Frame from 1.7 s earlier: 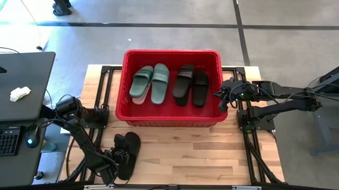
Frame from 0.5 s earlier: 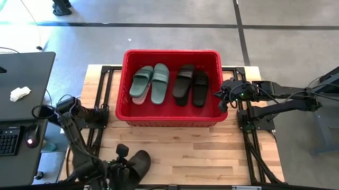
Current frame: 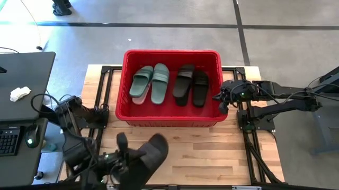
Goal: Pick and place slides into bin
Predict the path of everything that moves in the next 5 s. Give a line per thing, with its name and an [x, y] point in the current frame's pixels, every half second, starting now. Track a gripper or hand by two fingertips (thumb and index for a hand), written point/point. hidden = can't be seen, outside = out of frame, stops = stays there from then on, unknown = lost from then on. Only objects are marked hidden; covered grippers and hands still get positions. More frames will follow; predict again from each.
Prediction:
black slide sandal: [143, 164] [158, 129] [172, 94] [182, 72] [183, 71] [184, 72] [186, 72] [191, 73] [197, 74] [204, 79] [206, 80]
robot's left gripper: [146, 154]/[146, 154] [166, 101]/[166, 101] [177, 75]/[177, 75] [178, 60]/[178, 60] [181, 60]/[181, 61] [183, 62]/[183, 62] [185, 62]/[185, 62] [185, 63]/[185, 65] [180, 59]/[181, 68] [169, 64]/[169, 73] [168, 73]/[166, 82]
robot's right gripper: [211, 98]/[211, 98] [211, 88]/[211, 87] [202, 75]/[205, 69] [188, 73]/[193, 66] [187, 69]/[192, 64] [188, 66]/[191, 61] [190, 63]/[194, 60] [192, 62]/[192, 62] [201, 63]/[201, 63] [208, 69]/[208, 69] [209, 70]/[209, 70]

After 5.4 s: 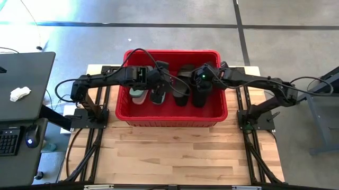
robot's left gripper: [169, 77]/[167, 86] [170, 79]/[168, 88] [170, 79]/[168, 88] [172, 80]/[169, 89] [175, 82]/[172, 90] [171, 83]/[168, 90] [171, 89]/[170, 92] [173, 90]/[172, 90] [172, 88]/[172, 88] [172, 91]/[172, 91] [177, 94]/[177, 94]
robot's right gripper: [207, 69]/[207, 69] [206, 71]/[206, 71] [204, 74]/[206, 73] [204, 76]/[208, 73] [203, 78]/[206, 75] [204, 73]/[206, 70] [210, 73]/[210, 73] stops

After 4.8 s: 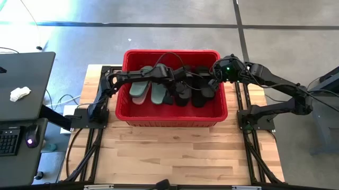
robot's left gripper: [177, 94]/[177, 94] [175, 92]/[175, 92] [176, 90]/[176, 91] [170, 86]/[170, 86] [162, 82]/[162, 82] [163, 77]/[163, 77] [162, 75]/[162, 75] [162, 74]/[162, 74] [162, 75]/[162, 75] [150, 85]/[150, 85] [142, 86]/[142, 86]
robot's right gripper: [210, 73]/[210, 73] [210, 74]/[210, 74] [207, 85]/[207, 85] [204, 79]/[204, 79] [202, 79]/[202, 79] [202, 77]/[202, 77] [200, 78]/[200, 78] [196, 77]/[196, 77] [195, 76]/[195, 76] [197, 71]/[197, 71] [197, 72]/[197, 72]

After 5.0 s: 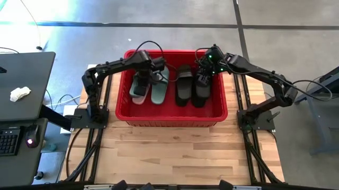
robot's left gripper: [142, 86]/[142, 86] [140, 93]/[140, 93] [142, 89]/[142, 89] [145, 85]/[145, 85] [164, 75]/[164, 75] [162, 68]/[162, 68] [137, 49]/[137, 49] [116, 49]/[116, 49] [93, 48]/[93, 48] [72, 51]/[72, 51] [73, 57]/[73, 57]
robot's right gripper: [197, 72]/[197, 72] [197, 73]/[197, 73] [197, 73]/[197, 73] [197, 73]/[197, 73] [196, 71]/[196, 71] [215, 77]/[215, 77] [251, 67]/[251, 67] [266, 67]/[266, 67] [265, 59]/[265, 59] [289, 64]/[289, 64] [284, 71]/[284, 71]

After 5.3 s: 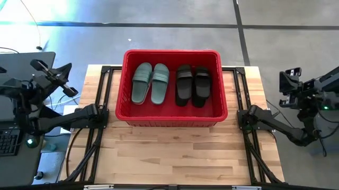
robot's left gripper: [72, 63]/[72, 63] [90, 77]/[90, 77] [115, 84]/[115, 84] [122, 85]/[122, 85] [124, 85]/[124, 85] [122, 80]/[122, 80] [122, 80]/[122, 80] [124, 83]/[124, 83] [126, 87]/[126, 87] [127, 90]/[127, 90] [127, 90]/[127, 90]
robot's right gripper: [281, 72]/[281, 72] [255, 73]/[255, 73] [237, 78]/[237, 78] [227, 82]/[227, 82] [224, 84]/[224, 84] [226, 80]/[226, 80] [226, 75]/[226, 75] [222, 81]/[222, 81] [221, 83]/[221, 83] stops

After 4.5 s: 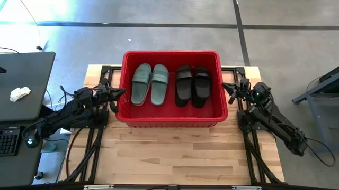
human hand: outside outside outside outside outside [1, 168]/[10, 156] [2, 167]/[11, 156] [13, 157]/[24, 144] [23, 139]/[29, 128] stops

